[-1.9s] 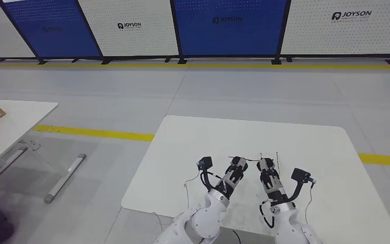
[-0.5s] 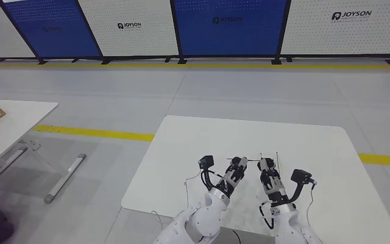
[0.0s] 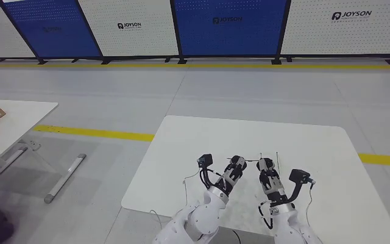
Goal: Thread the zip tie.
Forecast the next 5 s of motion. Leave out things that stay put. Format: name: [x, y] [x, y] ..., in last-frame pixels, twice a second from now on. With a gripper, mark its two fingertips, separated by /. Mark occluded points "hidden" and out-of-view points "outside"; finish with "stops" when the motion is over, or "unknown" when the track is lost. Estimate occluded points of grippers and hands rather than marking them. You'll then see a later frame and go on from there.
black zip tie: [260, 160] [259, 159] [258, 156] [257, 153] [255, 149] [258, 151] [260, 152] [260, 152] [262, 155] stops
robot's left gripper: [243, 157]/[244, 156] [242, 155]/[242, 155] [240, 152]/[240, 152] [240, 150]/[240, 150] [240, 149]/[240, 149] [240, 149]/[240, 149] [243, 151]/[243, 151] [243, 151]/[243, 151] [245, 153]/[245, 153] stops
robot's right gripper: [260, 158]/[260, 158] [258, 157]/[261, 157] [262, 159]/[280, 164] [262, 158]/[285, 162] [255, 162]/[284, 162] [249, 166]/[276, 163] [253, 162]/[279, 160] [248, 162]/[272, 160] [248, 160]/[264, 159] [246, 161]/[259, 159] [247, 160]/[258, 158]

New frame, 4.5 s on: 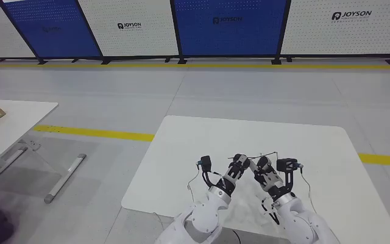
black zip tie: [241, 158] [241, 158] [242, 157] [243, 158] [243, 158] [243, 159] [243, 158] [243, 156] [232, 151] [219, 146] [209, 144]
black zip tie: [263, 156] [263, 156] [263, 156] [263, 156] [260, 157] [257, 158] [252, 159] [247, 159] [235, 153] [224, 149] [214, 146]
robot's left gripper: [245, 154]/[245, 154] [246, 154]/[246, 154] [247, 154]/[247, 154] [247, 154]/[247, 154] [247, 155]/[247, 154] [248, 154]/[248, 154] [249, 154]/[249, 153] [250, 152]/[250, 152] [243, 148]/[243, 148] [219, 139]/[219, 139] [216, 139]/[216, 139]
robot's right gripper: [246, 161]/[259, 159] [247, 160]/[258, 158] [249, 158]/[256, 157] [249, 158]/[253, 157] [251, 158]/[251, 158] [249, 160]/[249, 160] [247, 162]/[247, 162] [246, 163]/[246, 163] [250, 160]/[252, 159] [282, 151]/[293, 154] [286, 149]/[296, 155]

